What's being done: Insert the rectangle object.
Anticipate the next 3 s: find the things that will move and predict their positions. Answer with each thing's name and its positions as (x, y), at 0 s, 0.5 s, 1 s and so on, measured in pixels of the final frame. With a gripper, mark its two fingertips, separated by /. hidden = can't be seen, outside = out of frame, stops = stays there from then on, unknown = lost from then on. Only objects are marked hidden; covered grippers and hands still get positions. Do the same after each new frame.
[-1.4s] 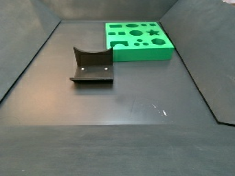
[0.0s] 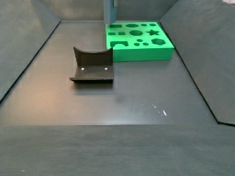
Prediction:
blue rectangular block: (110, 10) (112, 11) (114, 12) (116, 13) (117, 13) (116, 14) (115, 14)
robot gripper: (116, 7)/(109, 5) (117, 8)/(112, 6) (117, 10)/(115, 7) (118, 11)/(117, 8) (119, 12)/(118, 9) (119, 13)/(118, 10) (117, 14)/(116, 11)

